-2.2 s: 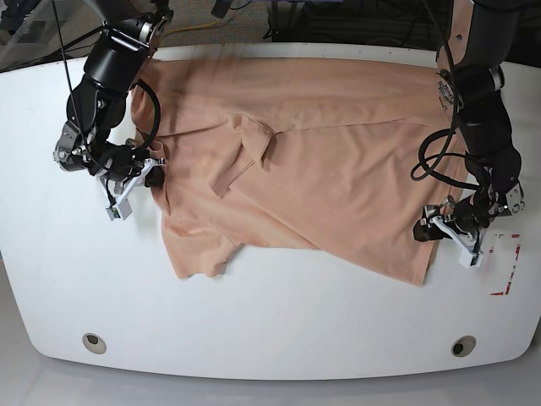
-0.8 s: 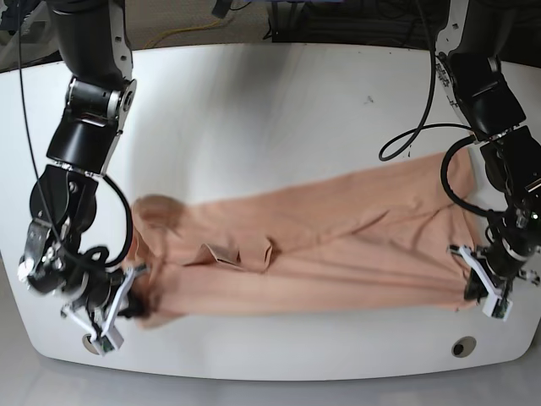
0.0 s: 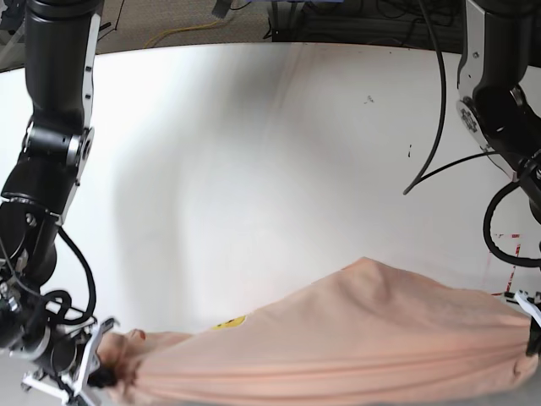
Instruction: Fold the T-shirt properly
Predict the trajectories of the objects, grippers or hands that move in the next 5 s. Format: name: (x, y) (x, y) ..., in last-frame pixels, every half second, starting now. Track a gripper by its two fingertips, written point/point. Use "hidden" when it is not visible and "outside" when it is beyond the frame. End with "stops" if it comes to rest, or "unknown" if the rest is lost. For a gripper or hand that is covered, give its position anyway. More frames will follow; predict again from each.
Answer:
peach T-shirt: (342, 345) (287, 241) (299, 195) (309, 159) (309, 156) (309, 156) (307, 160) stops
robot's left gripper: (538, 364)/(538, 364) (498, 229)/(498, 229) (501, 143)/(500, 143) (521, 131)/(492, 116) (527, 141)/(503, 131) (480, 136)/(457, 124) (471, 132)/(449, 122) (472, 126)/(450, 115) stops
robot's right gripper: (100, 392)/(99, 393) (120, 225)/(119, 225) (145, 125)/(144, 125) (159, 95)/(137, 109) (163, 113)/(140, 130) (186, 138)/(157, 150) (221, 137)/(200, 147) (212, 162)/(191, 172) (213, 162)/(194, 170) (219, 166)/(211, 170) (215, 175)/(214, 176)

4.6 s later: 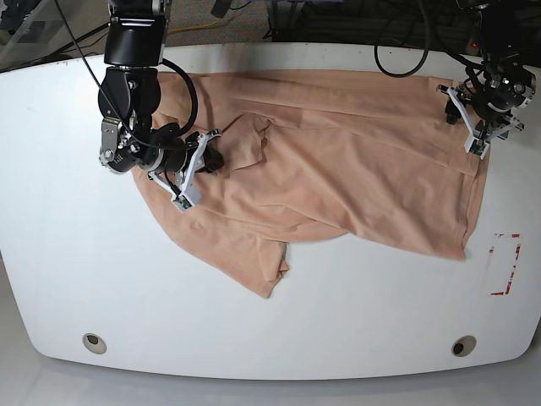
peach T-shirt: (307, 162) (307, 162) (307, 162) (309, 159) (310, 156) (308, 155) (310, 152) stops
robot's left gripper: (472, 125)/(450, 115) (472, 123)/(450, 113) (471, 121)/(449, 111) (483, 116)/(461, 107) (483, 116)/(461, 107) (483, 116)/(461, 107) (487, 114)/(464, 105) (522, 114)/(498, 108) (510, 92)/(487, 87) (520, 102)/(496, 98) (522, 134)/(497, 129)
robot's right gripper: (217, 167)/(216, 168) (209, 186)/(209, 186) (207, 203)/(207, 204) (192, 173)/(165, 189) (174, 102)/(149, 117) (146, 85)/(121, 96) (138, 84)/(112, 98) (158, 102)/(133, 116) (146, 175)/(121, 183) (156, 231)/(134, 231) (196, 233)/(176, 231)

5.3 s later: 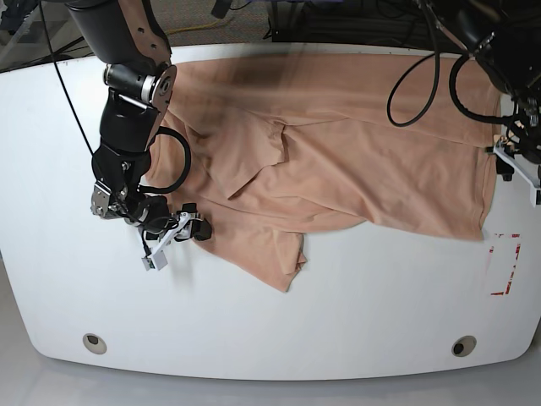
peach T-shirt: (313, 149) (314, 148) (314, 148) (312, 149) (307, 157) (301, 161) (295, 142) (290, 123) (289, 118) stops
robot's left gripper: (539, 182)/(511, 182) (516, 222)/(482, 232) (495, 219)/(463, 224) (463, 226)/(459, 226) (464, 235)/(463, 235) (471, 228)/(469, 228) (468, 190)/(466, 189) (470, 150)/(457, 143) (478, 173)/(449, 157) (472, 151)/(445, 137) (471, 143)/(444, 130)
robot's right gripper: (204, 234)/(186, 233) (204, 230)/(202, 230) (203, 230)/(202, 230) (203, 230)/(202, 230) (185, 242)/(183, 242) (150, 238)/(148, 238) (129, 192)/(127, 193) (146, 128)/(134, 132) (165, 159)/(136, 170) (194, 178)/(170, 183) (217, 180)/(208, 182)

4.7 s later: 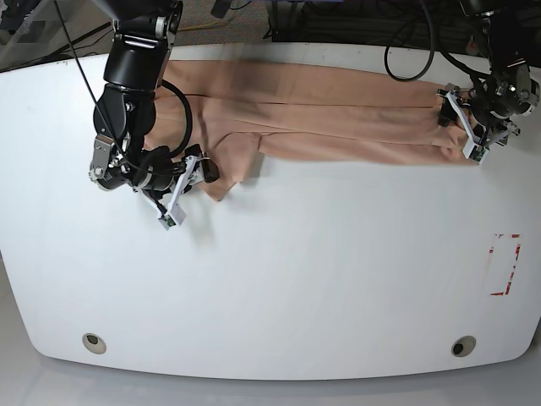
peach T-shirt: (289, 118) (289, 118) (290, 114) (292, 110) (289, 106) (288, 106) (294, 125) (298, 140) (298, 140) (297, 140) (282, 142)
robot's left gripper: (471, 142)/(444, 130) (471, 143)/(444, 130) (471, 142)/(444, 130) (471, 143)/(444, 130) (471, 143)/(444, 131) (480, 156)/(453, 147) (465, 160)/(438, 149) (493, 150)/(464, 145) (478, 128)/(452, 128) (459, 125)/(450, 125) (426, 157)/(418, 152)
robot's right gripper: (212, 178)/(188, 185) (212, 183)/(211, 183) (183, 154)/(182, 154) (156, 112)/(156, 112) (147, 104)/(120, 114) (181, 91)/(153, 103) (197, 141)/(169, 151) (201, 152)/(173, 162) stops

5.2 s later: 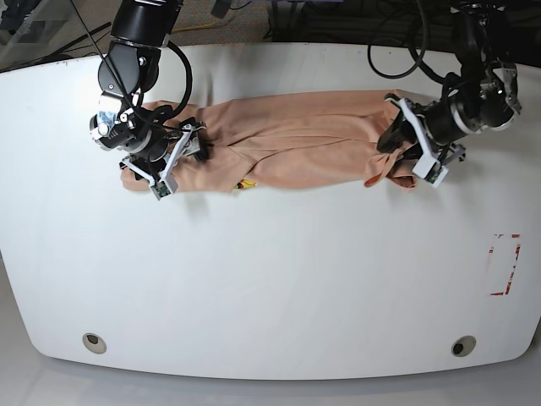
peach T-shirt: (270, 142) (262, 143) (263, 143) (258, 142) (253, 141) (248, 140) (249, 140) (250, 139) (222, 150) (205, 159) (209, 159)
robot's left gripper: (394, 162)/(385, 156) (331, 153)/(320, 141) (324, 175)/(294, 149) (366, 180)/(339, 155) (307, 146)/(289, 120) (354, 192)/(329, 168) (374, 160)/(350, 140) (370, 153)/(346, 136) (329, 162)/(306, 143) (265, 161)/(243, 141) (264, 161)/(243, 141)
robot's right gripper: (201, 152)/(173, 162) (204, 152)/(176, 162) (205, 154)/(177, 163) (147, 175)/(117, 177) (138, 165)/(111, 165) (114, 164)/(92, 158) (135, 164)/(115, 153) (163, 156)/(151, 154) (132, 174)/(128, 174) (169, 180)/(164, 182) (190, 181)/(185, 183)

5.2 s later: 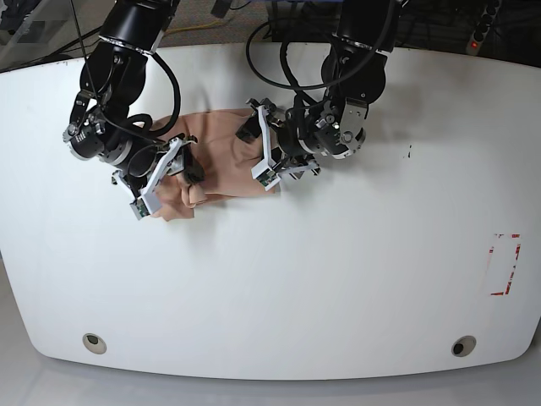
peach T-shirt: (211, 159) (210, 161) (218, 165) (226, 167) (225, 170) (221, 173) (212, 181) (217, 179) (256, 171) (304, 166) (307, 166)
robot's left gripper: (264, 161)/(243, 141) (263, 163)/(241, 143) (305, 191)/(279, 173) (342, 197)/(317, 176) (314, 185)/(291, 161) (292, 173)/(271, 146) (289, 171)/(269, 144) (290, 171)/(270, 144) (305, 180)/(284, 154) (338, 208)/(313, 185) (381, 204)/(354, 186)
robot's right gripper: (198, 181)/(178, 189) (239, 175)/(208, 194) (212, 174)/(180, 190) (244, 170)/(217, 182) (191, 201)/(160, 212) (189, 207)/(162, 212) (158, 225)/(128, 232) (140, 202)/(115, 208) (194, 142)/(173, 153) (243, 116)/(223, 135) (269, 141)/(251, 155)

